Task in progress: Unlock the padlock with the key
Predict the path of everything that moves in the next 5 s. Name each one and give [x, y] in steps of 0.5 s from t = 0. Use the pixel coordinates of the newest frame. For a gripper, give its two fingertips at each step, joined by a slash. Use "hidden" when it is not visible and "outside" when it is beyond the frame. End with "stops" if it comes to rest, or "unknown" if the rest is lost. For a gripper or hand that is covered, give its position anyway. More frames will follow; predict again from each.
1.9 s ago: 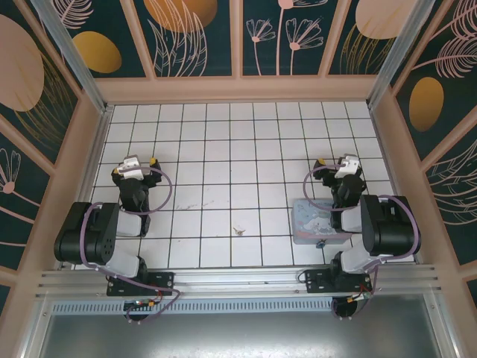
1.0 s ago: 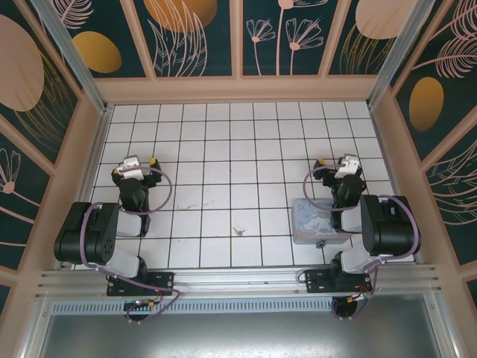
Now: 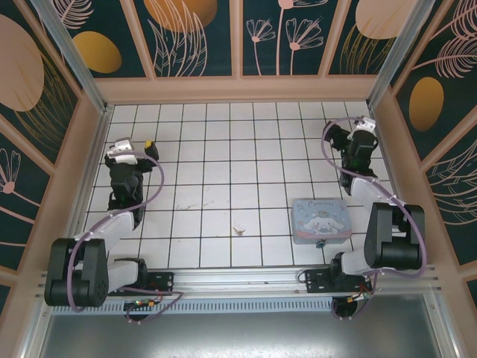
light blue cartoon tin box: [321, 221] [321, 221] [321, 221] [319, 221] [315, 221] [300, 211] [271, 192] [256, 182] [256, 181] [255, 181] [248, 181]
small teal padlock: [320, 244] [320, 244] [320, 244] [319, 244] [315, 244] [299, 232] [271, 212] [257, 202] [256, 201] [259, 201] [250, 201]
robot's left gripper: [118, 148]/[146, 142] [144, 148]/[167, 139] [210, 171]/[233, 165] [258, 188]/[281, 185] [283, 206]/[304, 203] [278, 203]/[300, 198] [243, 180]/[264, 172] [227, 174]/[248, 167] [219, 166]/[241, 159] [204, 170]/[226, 163] [199, 171]/[221, 165]
robot's right gripper: [333, 124]/[357, 133] [335, 149]/[355, 165] [342, 176]/[358, 197] [341, 184]/[356, 206] [329, 190]/[345, 211] [315, 186]/[329, 204] [277, 161]/[292, 178] [259, 148]/[275, 166] [276, 138]/[293, 154] [265, 169]/[282, 182] [256, 170]/[275, 183]

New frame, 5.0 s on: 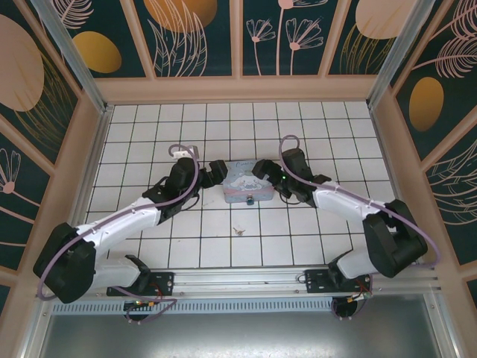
robot's left gripper: [199, 171]/[221, 165] [195, 169]/[218, 163] [189, 176]/[211, 166] [186, 179]/[206, 166] [182, 178]/[201, 164] [183, 179]/[202, 165] [183, 179]/[202, 165] [184, 179]/[202, 165] [187, 180]/[205, 166] [190, 181]/[206, 166] [196, 183]/[212, 168]
robot's right gripper: [257, 170]/[275, 183] [275, 169]/[295, 181] [243, 215]/[263, 214] [230, 230]/[244, 223] [233, 230]/[244, 223] [234, 233]/[244, 227] [234, 234]/[244, 228] [235, 233]/[240, 230] [235, 229]/[235, 229] [237, 212]/[238, 212] [242, 215]/[242, 215]

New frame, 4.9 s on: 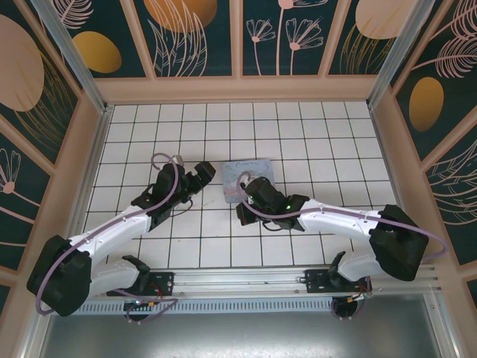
robot's right gripper: [239, 210]/[239, 210] [238, 222]/[251, 219] [232, 231]/[247, 226] [234, 231]/[247, 228] [241, 229]/[243, 228] [243, 220]/[255, 218] [244, 238]/[252, 235] [247, 230]/[247, 230] [267, 224]/[280, 226] [263, 230]/[277, 232] [257, 231]/[272, 233]

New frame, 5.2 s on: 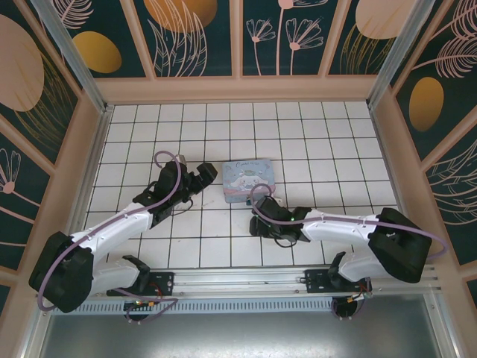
robot's right gripper: [255, 227]/[269, 228] [261, 217]/[275, 218] [266, 222]/[279, 222] [262, 228]/[275, 227] [263, 231]/[274, 230] [259, 232]/[274, 231] [260, 241]/[276, 239] [261, 243]/[277, 240] [266, 242]/[277, 241] [267, 243]/[271, 242] [265, 239]/[265, 239]

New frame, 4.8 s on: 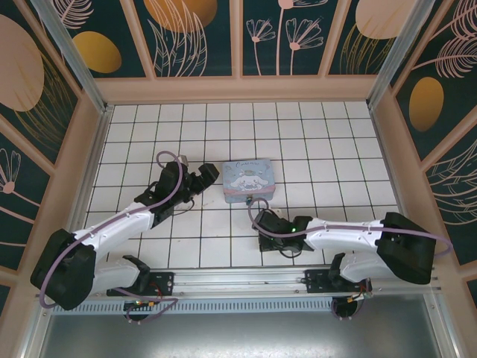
small metal keys on a ring: hidden hidden hidden hidden [241, 183] [240, 182] [241, 180] [245, 157] [248, 142] [251, 139] [253, 139]
robot's left gripper: [199, 184]/[215, 171] [200, 185]/[216, 172] [210, 184]/[223, 170] [232, 174]/[240, 164] [237, 170]/[241, 164] [240, 170]/[242, 167] [242, 169]/[242, 168] [245, 143]/[245, 143] [249, 131]/[250, 131] [252, 125]/[252, 125] [253, 127]/[253, 127]
robot's right gripper: [266, 240]/[267, 240] [265, 237]/[265, 237] [261, 221]/[261, 221] [249, 183]/[249, 183] [244, 177]/[244, 177] [242, 176]/[242, 176] [242, 176]/[242, 176] [258, 151]/[275, 160] [273, 130]/[286, 141] [265, 136]/[269, 139] [256, 139]/[259, 141]

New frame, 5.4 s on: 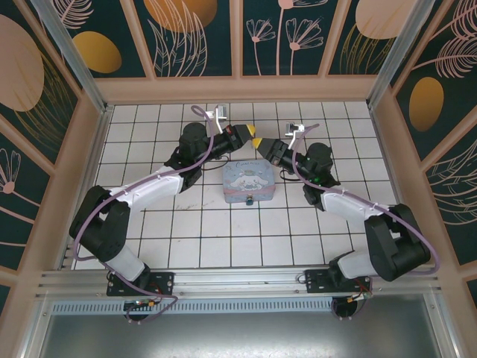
small metal keys on a ring: [253, 139] [252, 139] [250, 139] [251, 148] [245, 152] [245, 152] [247, 152] [247, 153] [248, 152] [250, 145] [253, 137]
robot's left gripper: [253, 128]/[253, 128] [252, 130]/[253, 130] [252, 130]/[252, 129] [244, 135]/[254, 127] [242, 145]/[253, 131] [240, 152]/[250, 140] [243, 152]/[249, 145] [248, 150]/[248, 149] [250, 147]/[250, 147] [251, 133]/[251, 133] [251, 129]/[252, 129]
robot's right gripper: [254, 140]/[256, 142] [252, 139]/[254, 140] [250, 140]/[250, 140] [253, 147]/[253, 147] [246, 156]/[246, 156] [249, 155]/[249, 155] [248, 154]/[248, 154] [248, 157]/[248, 157] [248, 155]/[259, 151] [277, 141]/[290, 142] [278, 132]/[281, 138]

